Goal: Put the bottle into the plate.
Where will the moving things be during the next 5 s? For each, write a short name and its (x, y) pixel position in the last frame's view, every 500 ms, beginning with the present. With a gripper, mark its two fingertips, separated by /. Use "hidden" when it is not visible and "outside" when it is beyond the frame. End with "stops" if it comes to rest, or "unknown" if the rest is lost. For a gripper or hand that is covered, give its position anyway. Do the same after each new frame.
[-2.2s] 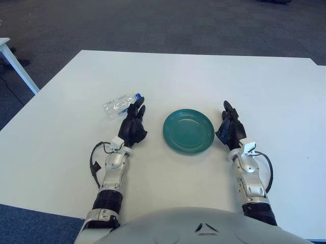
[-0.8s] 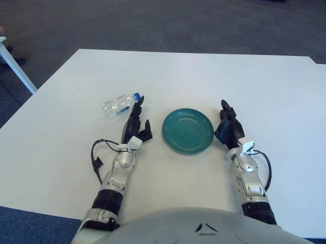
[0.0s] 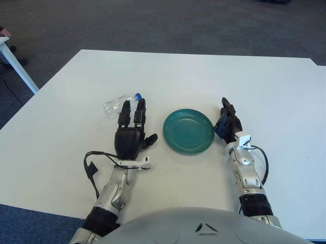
left gripper: (156, 135)/(143, 99) (158, 136)/(143, 99) (157, 129)/(141, 93) (151, 117)/(133, 84) (152, 111)/(135, 80) (152, 109)/(138, 79) (152, 106)/(140, 78) (151, 103)/(138, 77) (148, 101)/(134, 79) (144, 100)/(129, 81) (141, 102)/(125, 83)
right gripper: (223, 108)/(224, 98) (223, 108)/(223, 97) (223, 107)/(224, 97) (222, 106)/(223, 95) (221, 105)/(222, 95) (221, 104)/(222, 94) (220, 103)/(221, 93) (220, 101)/(221, 92) (220, 100)/(221, 90) (223, 99)/(224, 91) (226, 100)/(227, 91)

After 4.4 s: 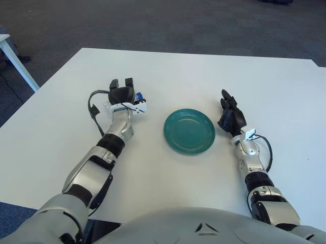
clear plastic bottle with blue cap: (122, 105) (120, 105) (117, 105) (116, 104) (115, 104) (115, 104) (116, 104) (117, 103) (121, 102) (125, 102) (132, 106)
left gripper: (145, 100)/(130, 81) (141, 102)/(126, 83) (138, 103)/(122, 85) (135, 105)/(119, 86) (135, 104)/(119, 86) (135, 105)/(120, 87) (135, 105)/(121, 88) (136, 105)/(123, 89) (139, 105)/(126, 88) (143, 106)/(133, 89) (148, 113)/(141, 94)
right gripper: (222, 99)/(223, 90) (225, 99)/(227, 91) (229, 100)/(230, 91) (232, 101)/(234, 91) (238, 102)/(242, 93) (240, 103)/(244, 94) (241, 103)/(246, 94) (242, 103)/(247, 94) stops

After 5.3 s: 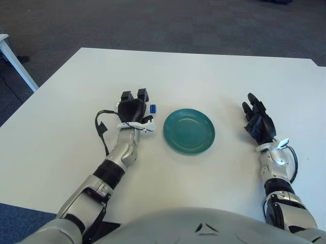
clear plastic bottle with blue cap: (136, 110) (135, 108) (136, 105) (137, 103) (138, 100) (153, 104) (169, 109) (176, 114) (178, 115) (179, 116) (184, 121)
left gripper: (152, 117)/(146, 97) (152, 117)/(148, 96) (153, 115)/(150, 93) (155, 113)/(152, 91) (156, 110)/(154, 88) (170, 117)/(170, 94) (183, 125)/(186, 100) (190, 130)/(194, 105) (192, 131)/(196, 106) (194, 133)/(198, 108) (199, 141)/(205, 115)
right gripper: (244, 103)/(250, 94) (245, 102)/(251, 94) (245, 102)/(250, 93) (245, 101)/(250, 93) (244, 101)/(250, 92) (242, 100)/(248, 91) (240, 100)/(245, 91) (236, 100)/(242, 91) (235, 100)/(241, 91) stops

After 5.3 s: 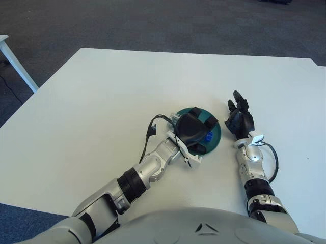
clear plastic bottle with blue cap: (191, 128) (192, 124) (193, 122) (195, 123) (196, 125) (193, 127) (192, 125) (192, 124) (192, 125) (193, 127) (195, 130)
left gripper: (205, 151)/(214, 124) (206, 146)/(219, 119) (208, 143)/(224, 117) (209, 146)/(225, 120) (208, 148)/(224, 121) (204, 149)/(220, 125) (204, 147)/(216, 121) (206, 144)/(214, 117) (209, 144)/(214, 118) (210, 146)/(214, 120) (211, 148)/(215, 124)
right gripper: (230, 101)/(235, 91) (231, 98)/(237, 89) (233, 97)/(238, 87) (231, 96)/(237, 87) (229, 96)/(234, 87) (229, 96)/(233, 87) (227, 98)/(232, 88) (227, 100)/(232, 91) (231, 105)/(237, 96) (232, 109)/(239, 100) (236, 113)/(242, 104)

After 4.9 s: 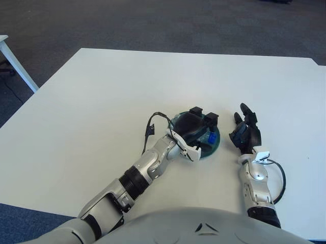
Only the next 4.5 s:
left gripper: (211, 148)/(215, 125) (212, 146)/(216, 119) (213, 144)/(216, 114) (212, 141)/(217, 106) (209, 137)/(217, 97) (205, 130)/(213, 91) (197, 117)/(194, 86) (178, 112)/(175, 94) (165, 110)/(165, 99) (162, 110)/(162, 99)

